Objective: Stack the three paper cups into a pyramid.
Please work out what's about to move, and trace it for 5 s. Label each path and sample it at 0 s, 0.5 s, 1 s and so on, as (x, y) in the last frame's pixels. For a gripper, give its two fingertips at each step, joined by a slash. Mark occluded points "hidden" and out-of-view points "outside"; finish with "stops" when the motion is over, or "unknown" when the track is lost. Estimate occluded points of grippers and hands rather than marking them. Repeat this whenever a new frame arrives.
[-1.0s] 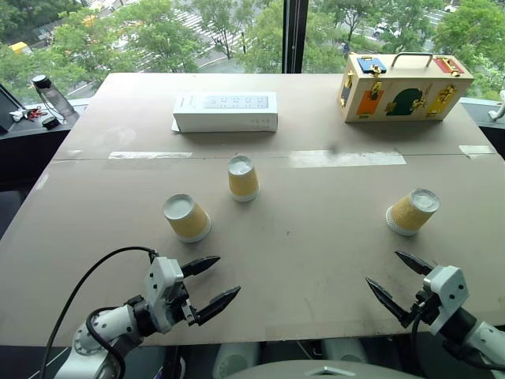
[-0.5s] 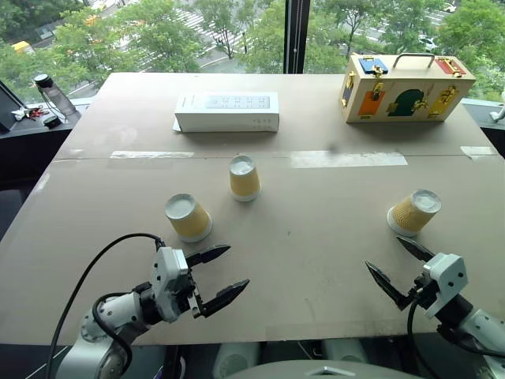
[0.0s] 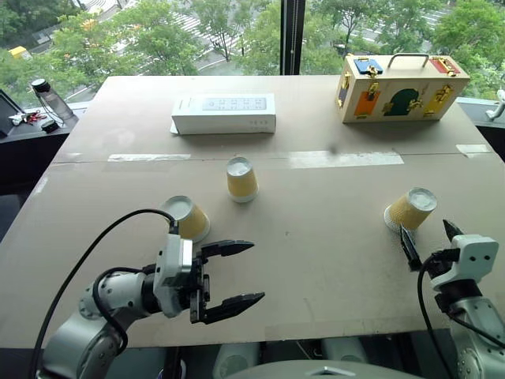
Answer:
yellow paper cup: (410, 211) (409, 210) (394, 208) (335, 207) (317, 208) stops
yellow paper cup: (185, 220) (185, 220) (185, 220) (185, 220) (185, 220) (185, 220) (185, 220) (185, 220) (191, 220) (235, 214) (282, 207)
left gripper: (254, 244)/(265, 294) (254, 242)/(265, 291) (245, 240)/(258, 286) (222, 245)/(236, 285) (213, 248)/(230, 286) (188, 223)/(208, 253) (163, 198)/(185, 219) (160, 203)/(182, 224) (178, 202)/(200, 224) (224, 198)/(241, 216) (276, 191)/(290, 210)
right gripper: (443, 220)/(400, 224) (436, 201)/(400, 204) (412, 185)/(383, 191) (339, 181)/(319, 198) (320, 186)/(304, 207) (326, 194)/(313, 229) (332, 202)/(322, 251) (342, 220)/(333, 273) (350, 229)/(338, 281) (363, 232)/(345, 280) (382, 236)/(357, 278)

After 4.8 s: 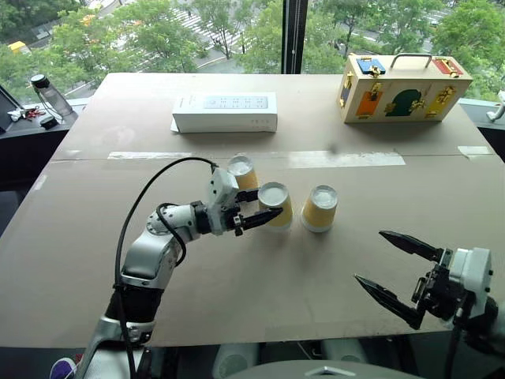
yellow paper cup: (275, 207) (291, 208) stops
yellow paper cup: (244, 178) (244, 178) (244, 178) (244, 178) (244, 178) (244, 178) (248, 168) (298, 163) (314, 169) (309, 178) (313, 180)
left gripper: (268, 191)/(283, 209) (287, 191)/(301, 210) (286, 189)/(300, 207) (275, 175)/(294, 202) (223, 171)/(246, 188) (231, 165)/(252, 182) (240, 160)/(259, 169) (297, 152)/(312, 166) (318, 156)/(330, 175) (313, 163)/(324, 185) (318, 160)/(330, 190)
right gripper: (379, 232)/(353, 275) (387, 241)/(363, 282) (390, 244)/(365, 286) (390, 235)/(365, 277) (392, 211)/(370, 256) (397, 208)/(372, 253) (405, 217)/(377, 259) (436, 232)/(405, 269) (457, 236)/(423, 271) (460, 234)/(425, 269) (454, 232)/(420, 267)

